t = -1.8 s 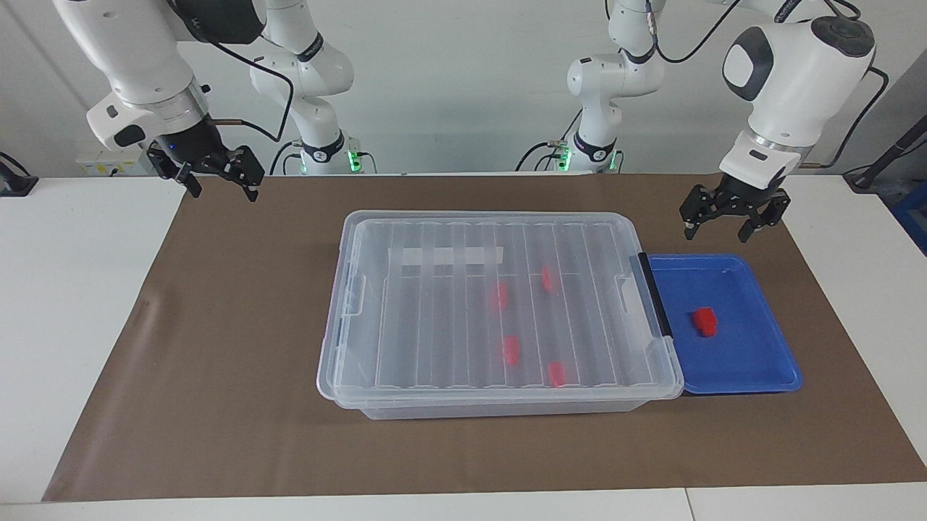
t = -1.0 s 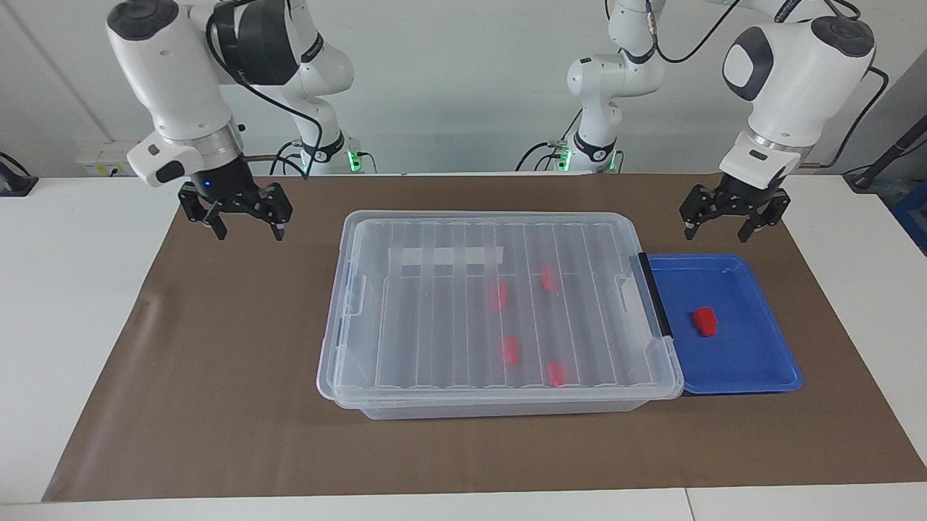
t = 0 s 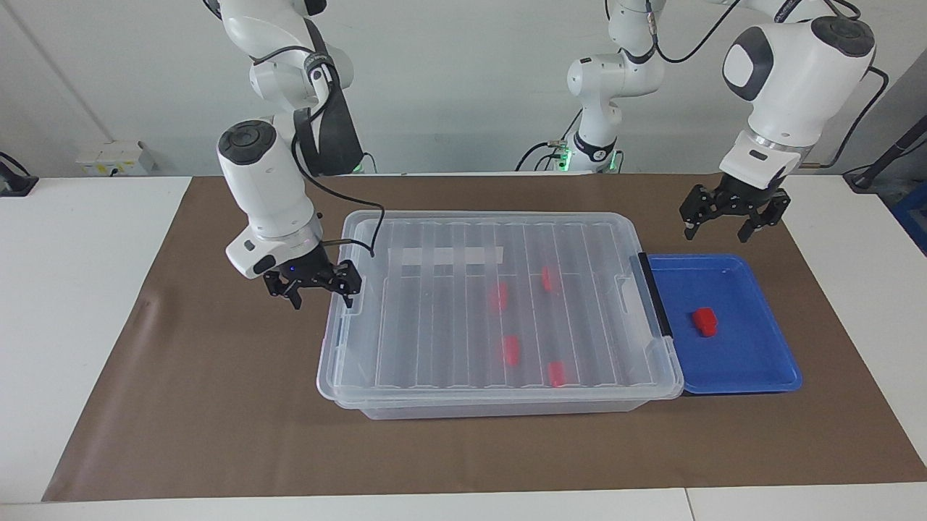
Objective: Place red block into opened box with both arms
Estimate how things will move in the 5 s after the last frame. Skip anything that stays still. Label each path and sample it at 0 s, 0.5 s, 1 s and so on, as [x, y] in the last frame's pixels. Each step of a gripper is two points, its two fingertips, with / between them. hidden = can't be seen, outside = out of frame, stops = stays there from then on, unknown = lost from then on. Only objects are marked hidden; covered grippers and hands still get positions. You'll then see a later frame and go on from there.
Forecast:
clear plastic lid: [494, 302] [483, 302] [466, 302] [444, 302] [431, 303] [414, 304] [408, 304] [393, 304] [390, 304] stops
robot's left gripper: [692, 236]/[742, 238] [692, 236]/[742, 238] [692, 236]/[742, 238] [692, 236]/[742, 238] [694, 235]/[744, 238] [729, 250]/[777, 249] [722, 297]/[765, 293] [705, 317]/[745, 313] [701, 322]/[739, 318] [694, 324]/[731, 320] [688, 322]/[722, 319]
robot's right gripper: [301, 306]/[348, 306] [289, 309]/[336, 310] [265, 311]/[312, 315] [244, 312]/[290, 318] [229, 311]/[277, 317] [211, 310]/[259, 318] [199, 306]/[246, 315] [190, 302]/[237, 312] [188, 297]/[236, 308] [180, 292]/[229, 301] [180, 288]/[230, 297]

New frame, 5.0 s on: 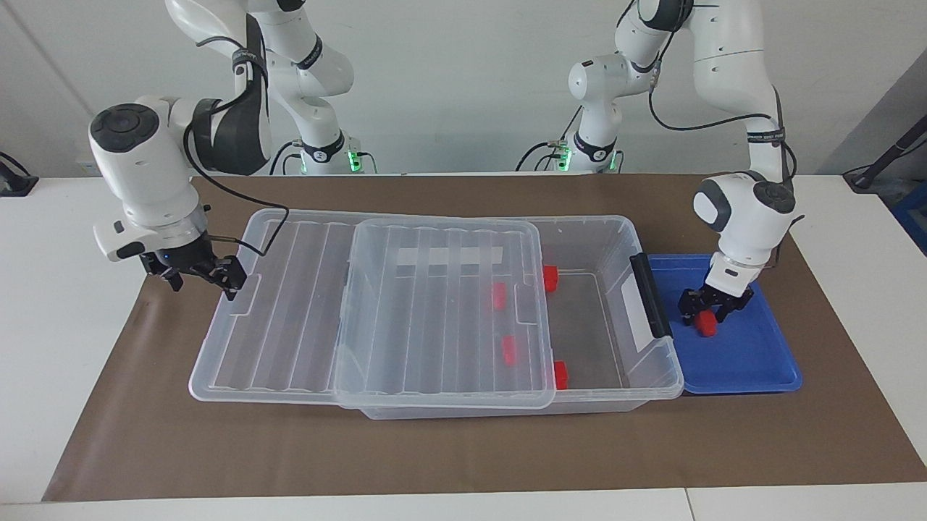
red block: [705, 321] [708, 323] [733, 311] [722, 292] [657, 295] [607, 310] [587, 333] [585, 343] stops
robot's left gripper: [689, 323]/[720, 319] [700, 324]/[713, 323] [721, 310]/[736, 308] [699, 283]/[714, 279] [624, 288]/[638, 282] [595, 313]/[610, 308] [577, 337]/[591, 333] [575, 347]/[589, 344] [569, 347]/[598, 340] [576, 334]/[615, 322] [589, 301]/[629, 286]
robot's right gripper: [180, 287]/[230, 296] [175, 243]/[226, 252] [163, 187]/[216, 196] [168, 181]/[221, 189] [174, 181]/[226, 188] [188, 184]/[239, 190] stops

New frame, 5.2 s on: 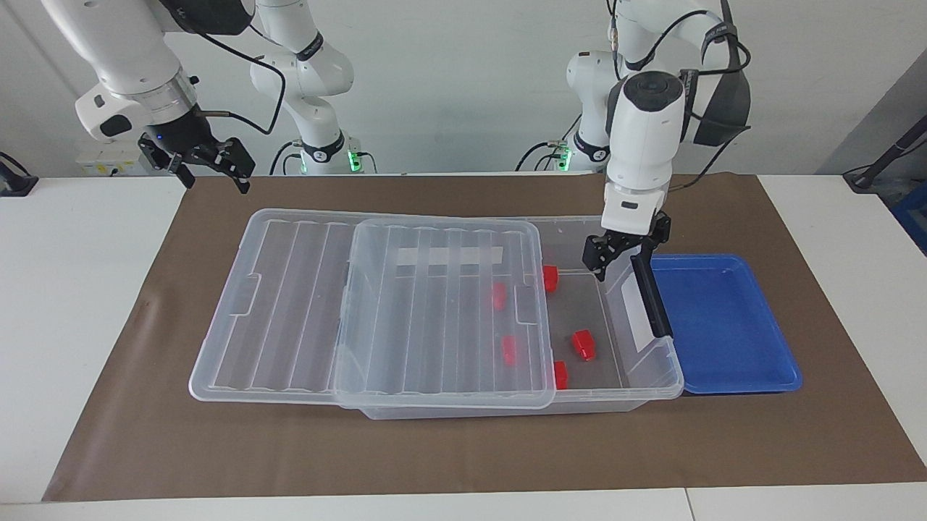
clear plastic lid: [382, 304] [382, 304] [382, 304] [382, 304] [382, 304] [382, 304] [382, 304] [382, 304] [384, 304] [393, 302] [410, 301]
robot's left gripper: [603, 278]/[645, 261] [713, 224]/[761, 215] [721, 223]/[768, 214] [721, 223]/[768, 214] [721, 223]/[768, 214] [721, 223]/[768, 214] [721, 223]/[768, 214] [721, 223]/[768, 214] [721, 223]/[768, 214] [709, 222]/[755, 216] [709, 221]/[755, 215]
robot's right gripper: [193, 184]/[244, 189] [193, 184]/[244, 189] [193, 184]/[244, 189] [192, 189]/[241, 194] [206, 234]/[211, 234] [161, 301]/[161, 301] [166, 337]/[167, 337] [185, 352]/[185, 352] [203, 354]/[203, 354] [214, 354]/[214, 354] [234, 354]/[235, 354]

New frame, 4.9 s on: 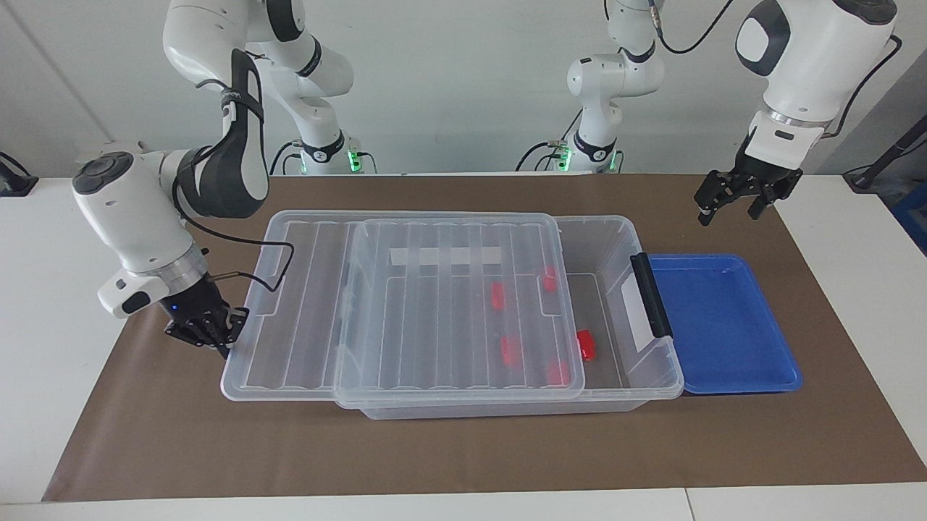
clear plastic lid: [408, 301] [418, 301] [450, 301] [466, 301] [480, 301] [491, 301] stops
robot's right gripper: [230, 354]/[231, 354] [248, 354]/[249, 354] [279, 352]/[280, 351] [299, 349]/[299, 349] [307, 348]/[308, 348] [322, 345]/[322, 345] [308, 340]/[320, 339] [242, 293]/[292, 295] [204, 202]/[258, 206] [205, 193]/[256, 197] [207, 194]/[258, 199]

